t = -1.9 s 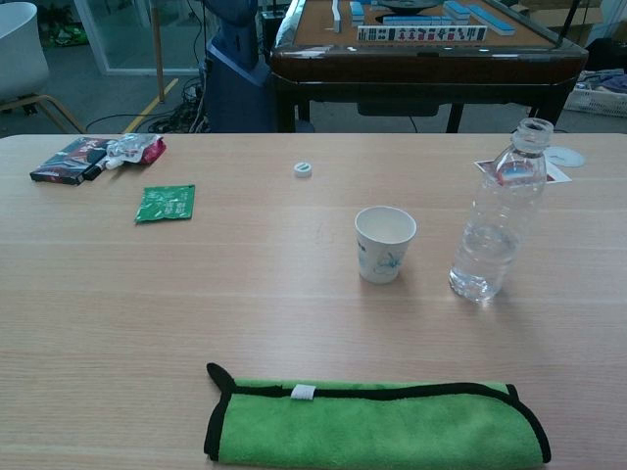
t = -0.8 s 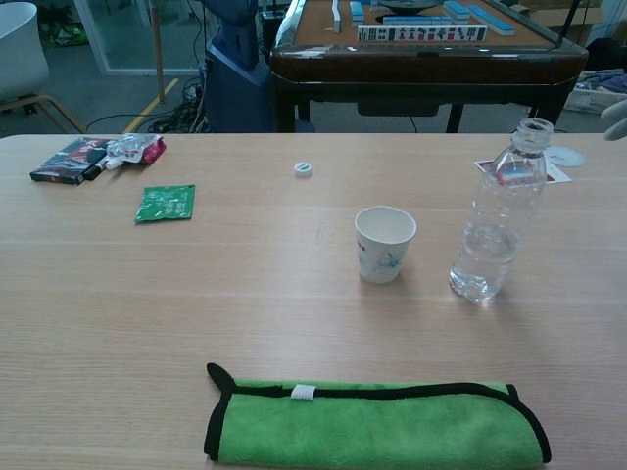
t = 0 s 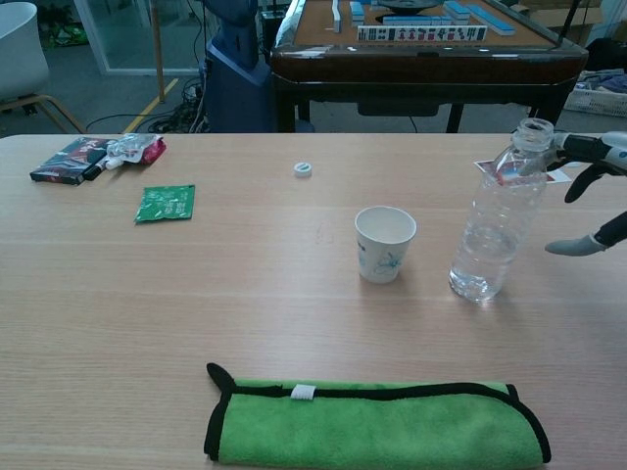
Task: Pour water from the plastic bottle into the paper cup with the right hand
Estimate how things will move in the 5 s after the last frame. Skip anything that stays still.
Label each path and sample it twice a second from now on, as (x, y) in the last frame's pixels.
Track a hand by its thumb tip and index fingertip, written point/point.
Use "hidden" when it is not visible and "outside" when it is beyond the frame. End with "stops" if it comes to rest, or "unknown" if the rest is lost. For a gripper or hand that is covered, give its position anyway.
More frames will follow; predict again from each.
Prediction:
clear plastic bottle: (501, 214) (501, 214) (497, 216) (490, 217) (483, 219) (480, 221) (485, 222) (504, 197) (526, 172) (521, 156) (511, 153)
five-fingered robot hand: (545, 248)/(512, 149) (520, 254)/(489, 167) (500, 263)/(473, 181) (485, 269)/(460, 193) (473, 275)/(448, 202) (468, 281)/(445, 212) (470, 281)/(458, 217) (483, 259)/(474, 194) (515, 234)/(503, 165) (526, 211)/(506, 140) (526, 203)/(498, 138)

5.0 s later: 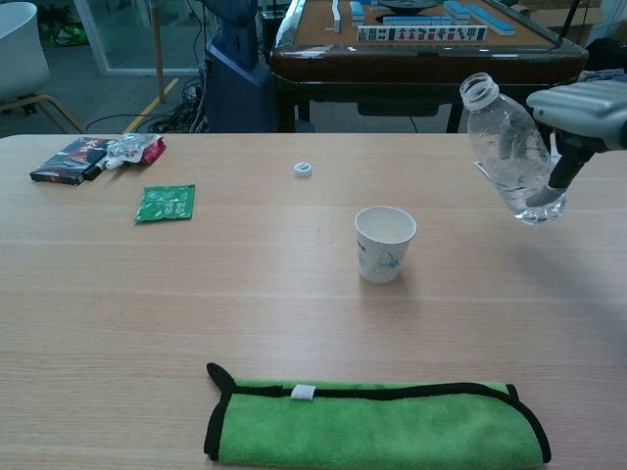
clear plastic bottle: (511, 153) (502, 161) (493, 165) (487, 165) (487, 167) (492, 170) (492, 171) (490, 173) (487, 174) (485, 176) (479, 186)
five-fingered robot hand: (526, 203)/(498, 138) (522, 206)/(489, 145) (519, 204)/(482, 148) (519, 199)/(478, 148) (524, 198)/(478, 149) (532, 196)/(483, 152) (534, 193)/(485, 152) (536, 191)/(486, 151) (537, 190)/(486, 152) (534, 194)/(483, 155) (522, 213)/(476, 169)

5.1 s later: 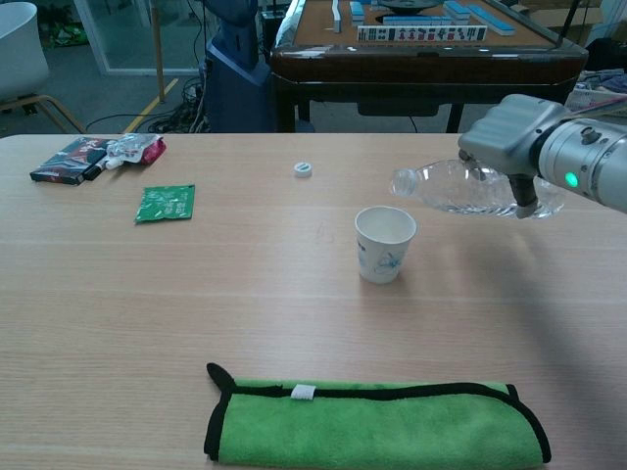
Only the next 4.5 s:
clear plastic bottle: (478, 188) (463, 182) (471, 161) (494, 164) (491, 181) (497, 189) stops
five-fingered robot hand: (519, 216)/(474, 171) (489, 221)/(458, 172) (474, 214)/(459, 163) (478, 220)/(473, 166) (471, 234)/(468, 184) (481, 246)/(473, 184) (505, 240)/(484, 168) (536, 238)/(508, 152) outside outside

